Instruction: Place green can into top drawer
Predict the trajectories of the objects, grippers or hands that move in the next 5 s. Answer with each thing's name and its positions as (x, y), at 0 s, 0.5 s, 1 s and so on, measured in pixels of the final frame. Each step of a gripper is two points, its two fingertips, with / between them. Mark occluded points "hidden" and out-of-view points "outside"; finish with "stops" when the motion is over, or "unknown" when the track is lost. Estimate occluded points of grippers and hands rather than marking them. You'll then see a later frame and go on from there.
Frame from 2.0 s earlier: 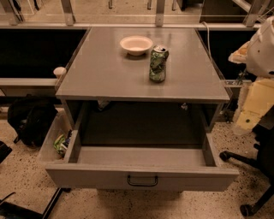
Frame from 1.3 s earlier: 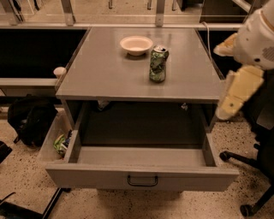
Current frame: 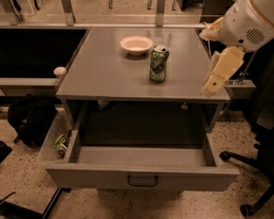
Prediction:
green soda can: (158, 64) (158, 64) (158, 64) (158, 64) (158, 64) (158, 64) (158, 64) (155, 65) (153, 65) stops
robot gripper with yellow fingers: (205, 93)/(201, 35) (189, 76)/(183, 24) (178, 55)/(173, 8) (177, 47)/(176, 2) (172, 54)/(174, 13) (165, 65)/(170, 30) (159, 72)/(163, 40) (155, 79)/(158, 48) (151, 80)/(154, 52) (147, 75)/(151, 58) (147, 73)/(151, 59)

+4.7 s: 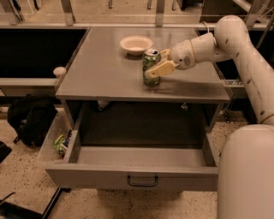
green soda can: (152, 67) (152, 67) (155, 71) (159, 77) (166, 95) (171, 112) (169, 118) (158, 142) (157, 144) (161, 135) (168, 120)
robot gripper with yellow fingers: (147, 74)/(151, 59) (148, 73)/(151, 59) (151, 77)/(154, 63) (155, 85)/(157, 69) (163, 104)/(164, 83) (168, 123)/(169, 98) (166, 129)/(167, 105) (153, 152)/(156, 130) (152, 154)/(155, 133) (156, 144)/(159, 125) (162, 129)/(166, 112)

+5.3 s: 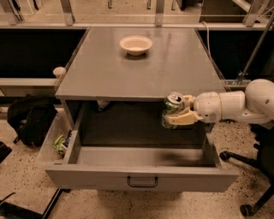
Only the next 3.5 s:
green soda can: (173, 111) (170, 118) (167, 125) (163, 133) (157, 143) stops
robot gripper with yellow fingers: (167, 119)/(170, 103) (164, 127)/(167, 109) (162, 135)/(164, 116) (159, 143)/(160, 124) (153, 153)/(155, 135) stops

